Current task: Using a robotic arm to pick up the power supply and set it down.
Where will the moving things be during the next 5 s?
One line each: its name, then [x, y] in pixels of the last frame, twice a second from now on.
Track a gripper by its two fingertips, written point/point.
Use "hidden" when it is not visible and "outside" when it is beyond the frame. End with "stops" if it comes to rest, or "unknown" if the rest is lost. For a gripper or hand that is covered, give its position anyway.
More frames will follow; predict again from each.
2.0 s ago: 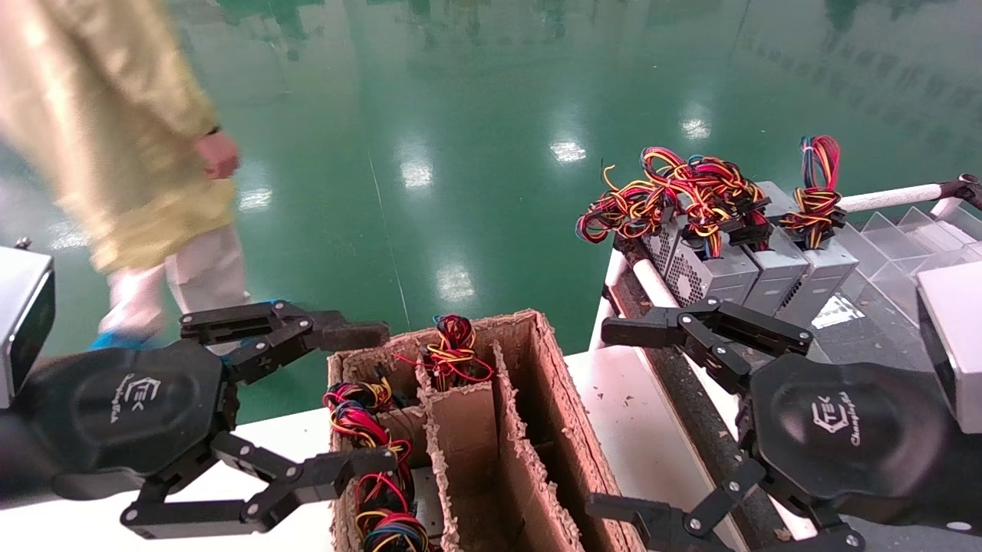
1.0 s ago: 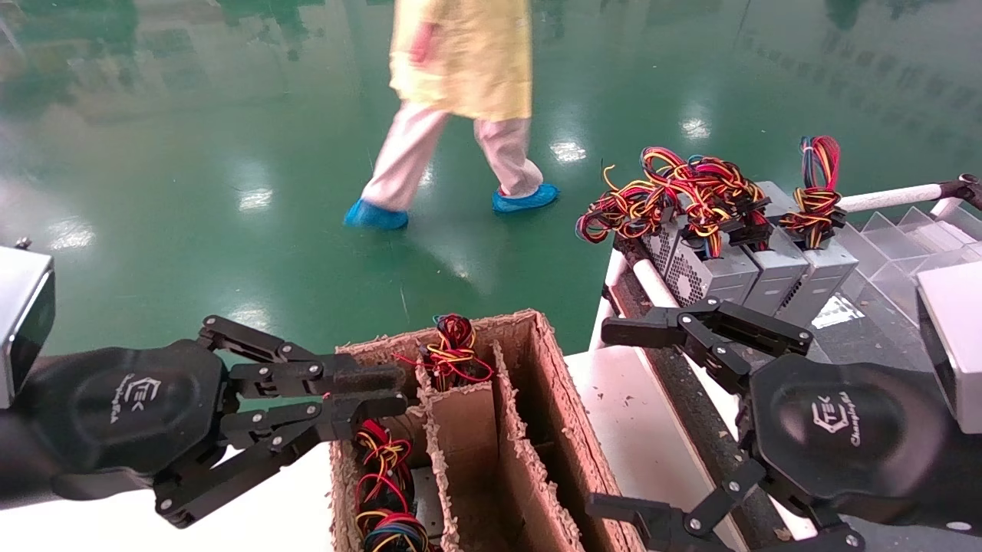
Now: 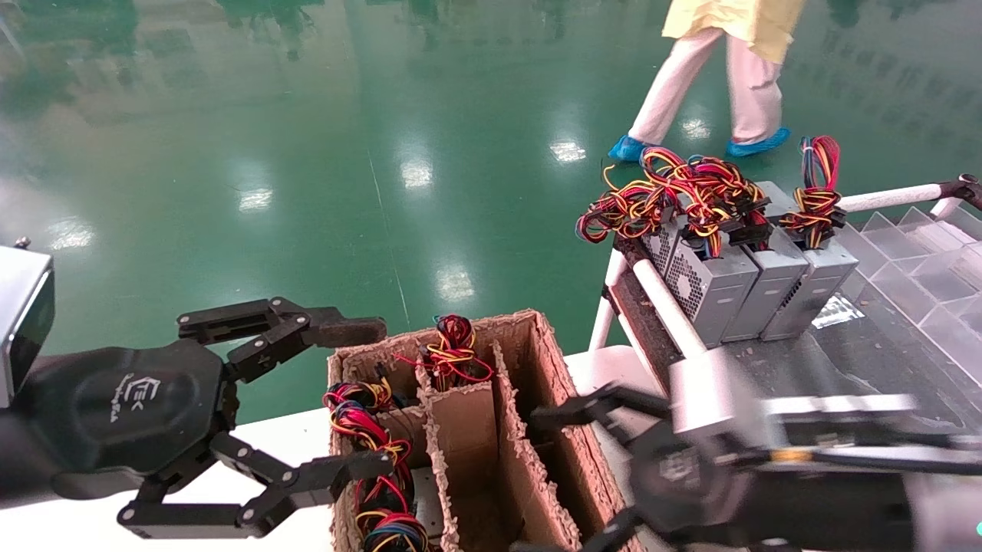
grey power supply with coloured wires: [399, 543] [399, 543] [399, 543] [399, 543] [404, 528] [411, 510] [418, 491] [430, 478] [445, 445] [546, 335] [705, 263]
robot's left gripper: [212, 451]/[230, 342] [187, 480]/[217, 325] [181, 486]/[214, 322] stops
robot's right gripper: [461, 534]/[486, 421] outside/[402, 481] outside/[362, 475] [325, 550]/[349, 485] [329, 527]/[339, 499] [331, 486]/[336, 475] [346, 405]/[352, 394] [366, 361]/[372, 350] [381, 314]/[387, 304] [531, 163]/[537, 155] [734, 116]/[740, 111]

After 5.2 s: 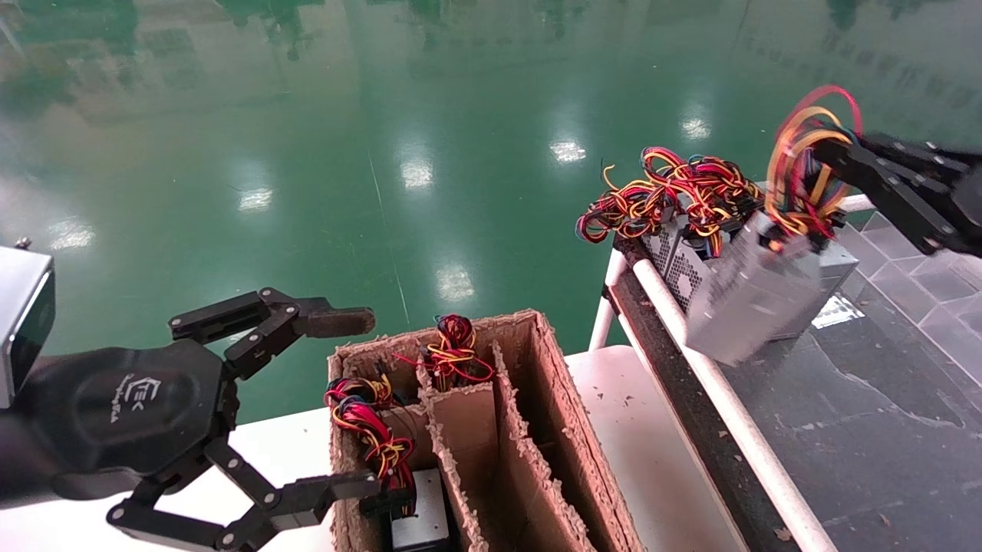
grey power supply with coloured wires: [769, 256] [795, 302] [782, 298] [766, 301] [748, 306] [740, 311] stops
robot's right gripper: [784, 134]/[789, 130] [783, 191]/[788, 187] [794, 185]/[799, 182] [762, 191]/[766, 188] [734, 199]/[739, 195] [728, 214]/[741, 202] [729, 230]/[760, 206] [736, 221]/[779, 183] [701, 232]/[742, 181] [653, 265]/[688, 199] [599, 330]/[627, 241]

